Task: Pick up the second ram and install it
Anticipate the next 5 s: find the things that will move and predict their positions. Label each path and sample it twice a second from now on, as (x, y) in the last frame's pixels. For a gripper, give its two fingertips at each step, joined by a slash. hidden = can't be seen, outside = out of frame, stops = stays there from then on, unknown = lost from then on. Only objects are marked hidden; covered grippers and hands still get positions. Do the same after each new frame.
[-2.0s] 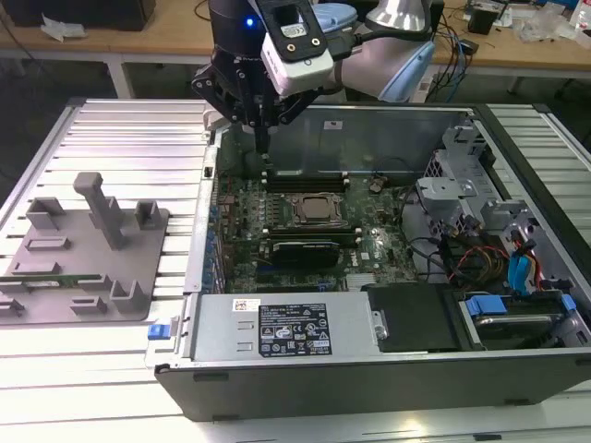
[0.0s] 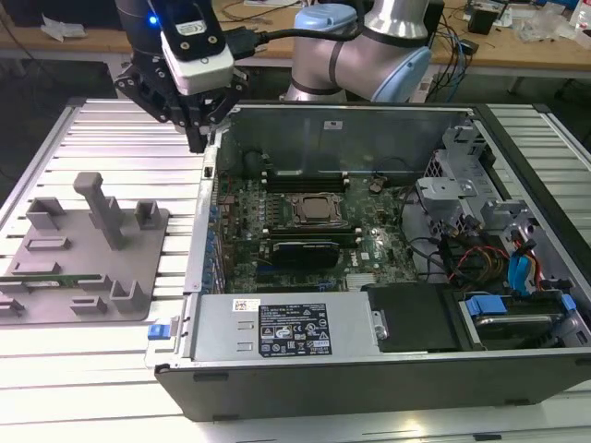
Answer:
gripper: (202, 162)/(202, 162) (194, 162)/(194, 162) (183, 162)/(183, 162) (165, 162)/(165, 162) (143, 163)/(143, 163) (119, 164)/(119, 164) (104, 164)/(104, 164) (81, 166)/(81, 166) (64, 169)/(64, 169) (49, 172)/(49, 172) (40, 177)/(40, 177)

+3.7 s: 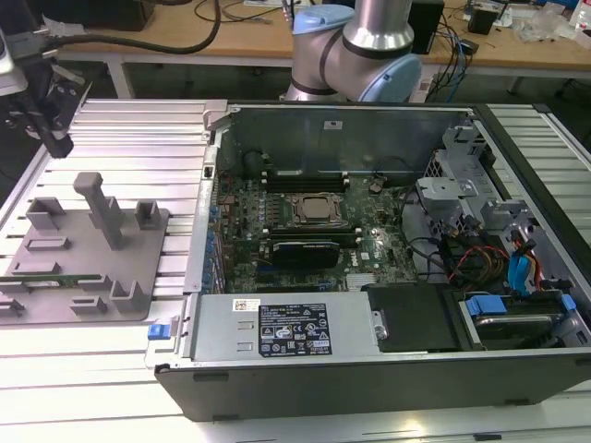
gripper: (75, 167)/(75, 167) (60, 170)/(60, 170) (46, 174)/(46, 174) (35, 180)/(35, 180) (34, 189)/(34, 189) (34, 202)/(34, 202) (32, 208)/(32, 208) (32, 215)/(32, 215) (35, 222)/(35, 222) stops

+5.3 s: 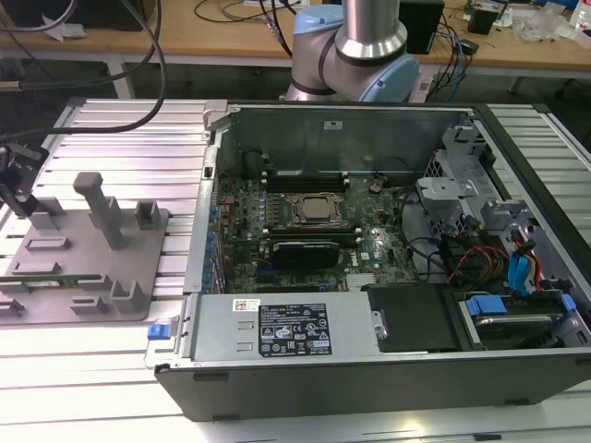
gripper: (35, 224)/(35, 224) (35, 224)/(35, 224) (35, 226)/(35, 226) (35, 227)/(35, 227) (35, 229)/(35, 229) (34, 231)/(34, 231) (34, 233)/(34, 233) (35, 235)/(35, 235) (35, 238)/(35, 238) stops

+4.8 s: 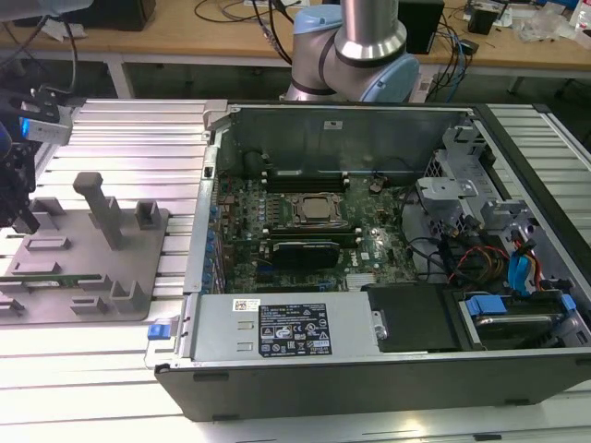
gripper: (35, 242)/(35, 242) (35, 244)/(35, 244) (35, 244)/(35, 244) (36, 248)/(36, 248) (34, 259)/(34, 259) (38, 270)/(38, 270) (36, 275)/(36, 275) (39, 280)/(39, 280) (43, 281)/(43, 281) (43, 281)/(43, 281) (48, 278)/(43, 294)

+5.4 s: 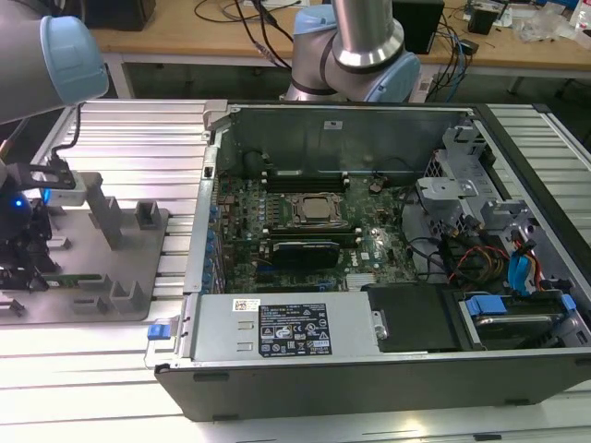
green RAM stick: (46, 281) (46, 281) (46, 281) (46, 281) (46, 281) (46, 281) (46, 281) (46, 281) (45, 279) (40, 270) (34, 262)
gripper: (51, 283)/(45, 298) (51, 285)/(46, 301) (51, 288)/(47, 298) (50, 291)/(48, 295) (49, 290)/(48, 294) (49, 289)/(48, 293) (49, 291)/(49, 291) (49, 291)/(49, 291) (48, 291)/(48, 291) (42, 282)/(42, 282) (35, 272)/(35, 272)

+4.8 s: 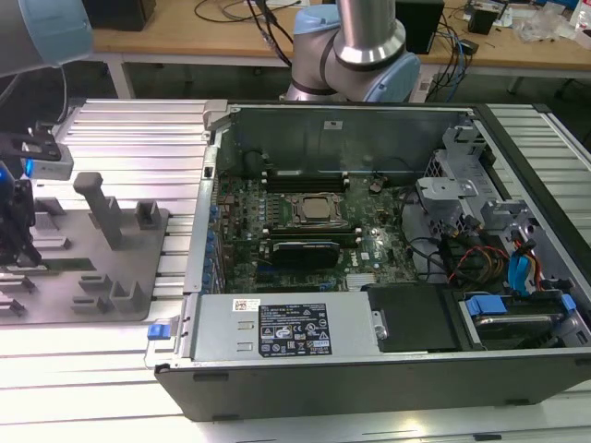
green RAM stick: (36, 265) (30, 257) (24, 249) (18, 242) (14, 225) (9, 209) (5, 192) (3, 182) (3, 173) (2, 163) (2, 154)
gripper: (37, 275)/(37, 275) (31, 267)/(31, 267) (26, 261)/(26, 261) (20, 251)/(20, 251) (8, 236)/(8, 236) outside outside outside outside outside outside

